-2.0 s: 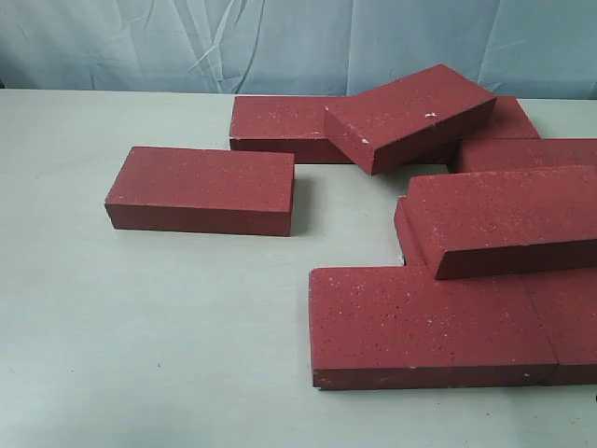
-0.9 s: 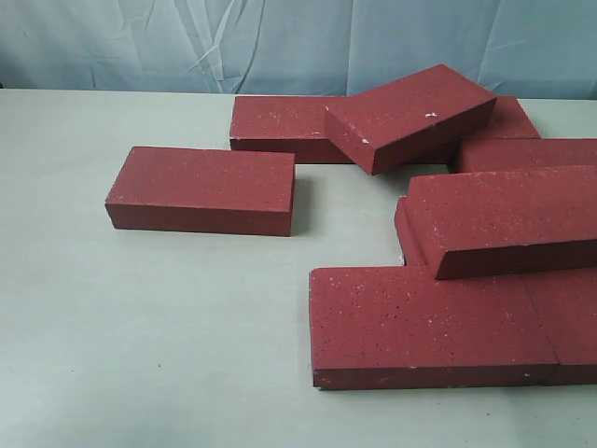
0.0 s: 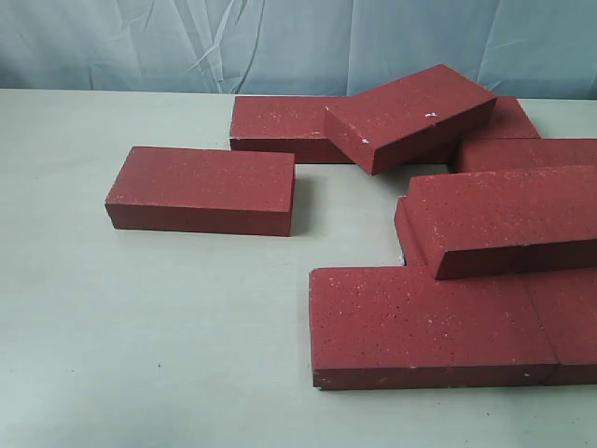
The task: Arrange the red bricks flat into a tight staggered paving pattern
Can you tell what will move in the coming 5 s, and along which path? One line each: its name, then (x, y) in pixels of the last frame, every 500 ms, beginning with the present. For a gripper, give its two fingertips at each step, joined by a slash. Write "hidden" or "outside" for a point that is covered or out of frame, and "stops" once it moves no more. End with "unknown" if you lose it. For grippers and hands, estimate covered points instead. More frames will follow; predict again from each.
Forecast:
robot's right gripper: outside outside outside outside outside (588, 195)/(588, 195) (553, 176)/(553, 176) (526, 146)/(526, 146) (581, 158)/(581, 158) outside outside

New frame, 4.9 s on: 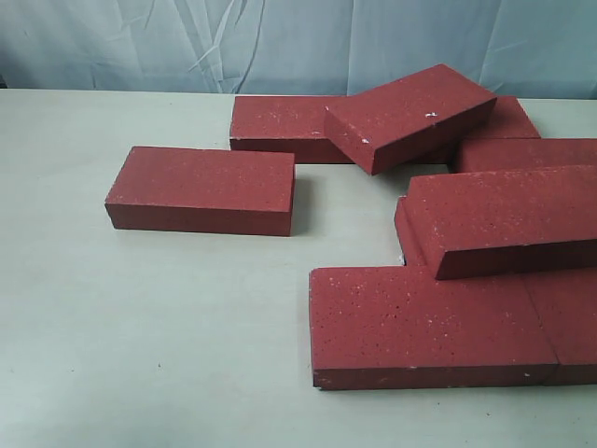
red brick: (518, 218) (482, 228) (438, 244) (393, 263) (393, 263) (393, 263) (393, 263) (393, 263) (383, 259) (326, 261) (269, 263)
robot's right gripper: outside (580, 182)/(580, 182) (508, 188)/(508, 188) (465, 202)/(465, 202) (495, 185)/(495, 185) (492, 143)/(492, 143) (494, 153)/(494, 153) (502, 210)/(502, 210) (492, 238)/(492, 238) (391, 253)/(391, 253) (334, 279)/(334, 279)

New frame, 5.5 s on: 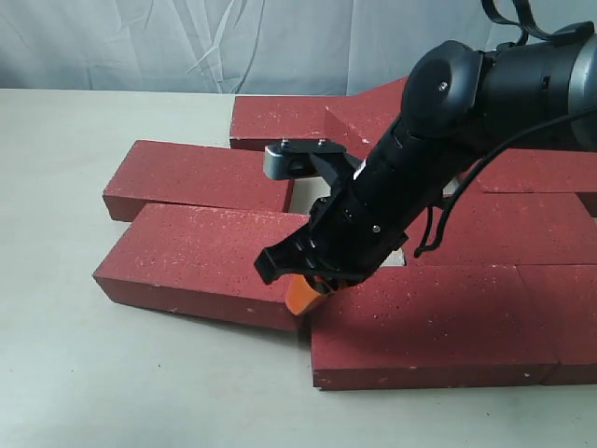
red brick: (212, 265) (201, 268) (198, 273) (194, 279) (191, 283) stops
robot's right gripper: (292, 304)/(292, 304) (243, 317)/(243, 317) (319, 281)/(319, 281) (293, 314)/(293, 314) (332, 284)/(332, 284) (342, 217)/(342, 217) (341, 197)/(341, 197) (331, 213)/(331, 213) (324, 205)/(324, 205) stops

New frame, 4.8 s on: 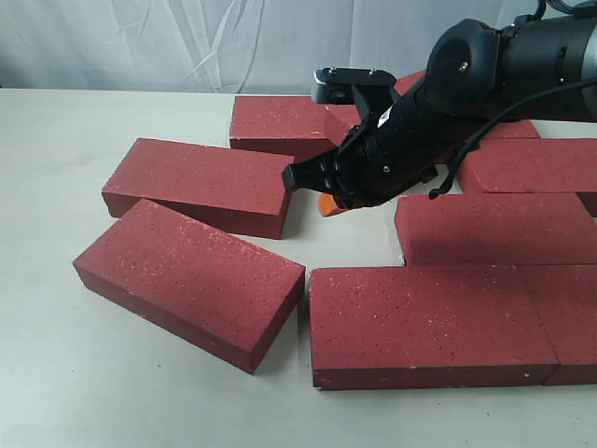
red brick: (201, 188) (201, 188) (201, 188) (201, 188) (201, 188) (203, 186) (221, 185) (250, 184) (279, 184) (307, 182) (330, 180)
robot's left gripper: outside (28, 166)/(28, 166) (75, 187)/(76, 187) (78, 170)/(78, 170) (94, 182)/(95, 182) (112, 191)/(112, 191) (136, 198)/(136, 198) (168, 202)/(168, 202) (189, 203)/(190, 203) (225, 192)/(225, 192) (243, 190)/(243, 190)
robot's right gripper: (322, 208)/(322, 208) (313, 212)/(313, 212) (290, 199)/(290, 199) (269, 210)/(269, 210) (270, 234)/(270, 234) (276, 230)/(276, 230) (299, 223)/(299, 223) (321, 199)/(321, 199) (333, 167)/(333, 167) stops

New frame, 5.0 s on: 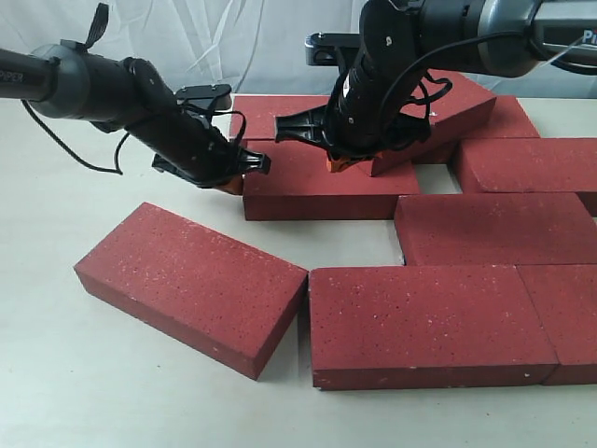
red brick: (330, 180) (353, 179) (363, 178) (363, 178) (372, 179) (384, 179) stops
robot's left gripper: (243, 190)/(243, 190) (269, 188)/(270, 188) (274, 184)/(274, 184) (245, 198)/(245, 198) (282, 200)/(282, 200) (303, 201)/(303, 201) (306, 203)/(306, 203) (233, 188)/(233, 188) (203, 154)/(204, 154) (137, 144)/(138, 144) (63, 154)/(64, 154)
robot's right gripper: (333, 166)/(333, 166) (333, 165)/(333, 165) (344, 163)/(344, 163) (460, 154)/(460, 154) (490, 162)/(490, 162) (489, 161)/(489, 161) (488, 158)/(488, 158) (488, 163)/(488, 163) (508, 195)/(508, 195) (522, 191)/(522, 191) (510, 208)/(510, 208)

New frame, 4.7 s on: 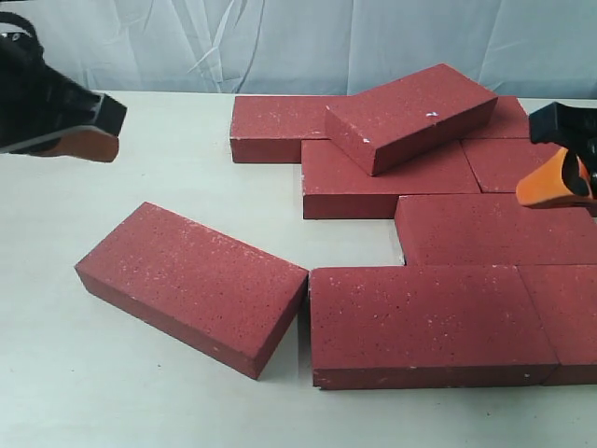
red brick: (193, 287) (193, 287) (193, 287) (193, 287) (193, 287) (193, 287) (193, 287) (188, 280) (176, 259) (190, 253) (204, 248)
robot's left gripper: (110, 148)/(111, 148) (39, 164)/(39, 165) (36, 188)/(36, 188) (60, 199)/(61, 199) (61, 200)/(62, 200) (85, 216)/(85, 216) (82, 212)/(82, 212) (75, 216)/(76, 216) (75, 231)/(75, 231) (77, 242)/(77, 242) (89, 255)/(90, 254)
robot's right gripper: (526, 192)/(526, 192) (477, 228)/(477, 228) (398, 251)/(398, 251) (332, 282)/(332, 282) (302, 310)/(302, 310) (290, 321)/(290, 321) (290, 352)/(290, 352) (262, 351)/(262, 351) (252, 307)/(252, 307) (271, 270)/(271, 270) (317, 199)/(317, 199)

